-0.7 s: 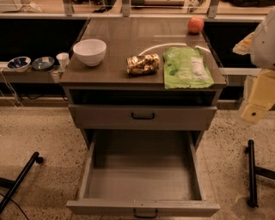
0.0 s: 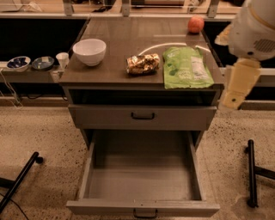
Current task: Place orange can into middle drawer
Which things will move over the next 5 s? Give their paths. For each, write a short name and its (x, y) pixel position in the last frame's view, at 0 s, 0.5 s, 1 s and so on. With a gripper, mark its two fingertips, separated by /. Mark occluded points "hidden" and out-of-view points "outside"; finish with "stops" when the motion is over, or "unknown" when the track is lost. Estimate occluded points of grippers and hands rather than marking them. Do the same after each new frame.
orange can: (143, 64) (143, 64) (143, 64) (143, 64) (143, 64) (143, 64) (143, 63) (139, 62) (135, 62) (132, 61) (133, 57)
robot gripper: (226, 110)/(216, 42) (196, 105)/(186, 43) (166, 100)/(156, 44) (160, 91)/(148, 42) (153, 82)/(139, 39) (146, 75)/(132, 41) (139, 70)/(132, 52) (135, 71)/(128, 54) (131, 71)/(124, 55) (129, 70)/(122, 53) (129, 67)/(123, 47)

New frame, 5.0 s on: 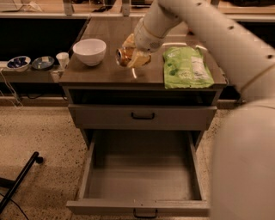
orange can: (133, 57) (136, 69) (138, 81) (138, 98) (134, 127) (133, 147) (138, 158) (140, 171) (137, 174) (138, 173) (140, 173)
robot gripper: (129, 67)/(123, 47) (133, 79)/(128, 58) (137, 90)/(134, 68) (139, 108)/(137, 84) (136, 135)/(136, 112) (135, 154)/(137, 132) (139, 165)/(143, 147) (140, 177)/(145, 162) (137, 180)/(142, 165) (137, 177)/(143, 164) (137, 181)/(144, 159)

